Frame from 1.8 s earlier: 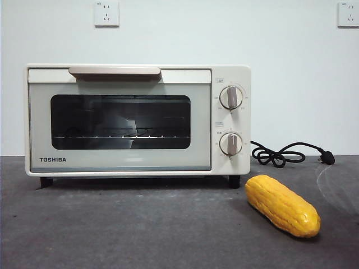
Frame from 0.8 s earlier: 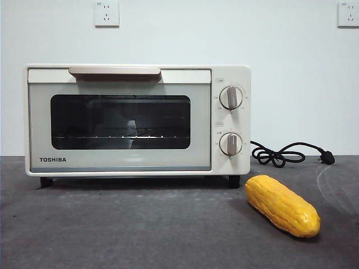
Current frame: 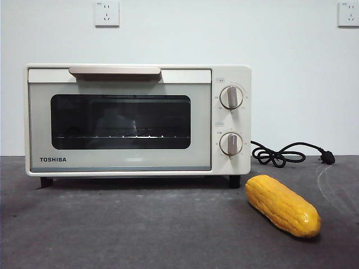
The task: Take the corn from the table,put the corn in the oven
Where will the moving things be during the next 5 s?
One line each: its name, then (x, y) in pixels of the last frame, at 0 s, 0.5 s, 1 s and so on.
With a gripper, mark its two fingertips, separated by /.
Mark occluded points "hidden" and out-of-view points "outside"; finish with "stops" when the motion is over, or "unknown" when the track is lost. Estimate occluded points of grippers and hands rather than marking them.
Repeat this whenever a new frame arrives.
yellow corn cob: (283, 206) (283, 206) (283, 206) (283, 206) (283, 206) (283, 206) (280, 207) (279, 196) (250, 73) (233, 2) hidden
left gripper: outside outside outside (49, 3)/(53, 1) (50, 4)/(54, 1) (47, 6)/(52, 3) (44, 8)/(49, 5) (45, 10)/(50, 6) (73, 31)/(77, 27) (92, 53)/(96, 50) (96, 67)/(100, 65)
right gripper: outside outside outside (286, 30)/(303, 52) (262, 89)/(305, 109) (246, 160)/(304, 170) (257, 195)/(296, 194) (268, 197)/(289, 192) outside outside outside

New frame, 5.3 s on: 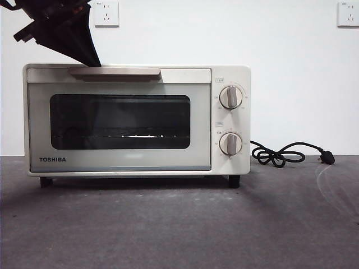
yellow corn cob: hidden hidden hidden hidden (121, 69) (119, 103) (118, 120) (119, 129) stops
oven door with glass window: (120, 119) (115, 125) (112, 147) (110, 178) (109, 184) stops
left gripper: (97, 68)/(101, 66) (74, 88)/(79, 85) outside outside outside outside outside outside outside (32, 15)/(36, 12) (17, 31)/(22, 28)
right gripper: outside outside outside outside (116, 72)/(134, 66) (115, 107)/(125, 95) (115, 124)/(120, 110) (97, 110)/(105, 100) (74, 85)/(89, 80) outside outside

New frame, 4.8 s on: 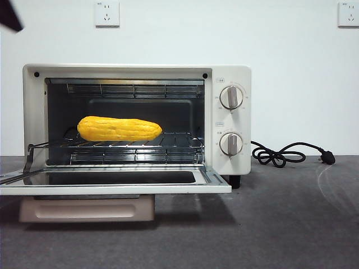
yellow corn cob: (119, 129) (119, 129) (119, 129) (119, 129) (122, 122) (129, 125) stops
oven door with glass window: (109, 184) (109, 184) (109, 184) (109, 184) (112, 155) (121, 119) stops
left gripper: (17, 31)/(22, 28) outside outside outside outside (28, 7)/(30, 4) outside outside outside outside outside

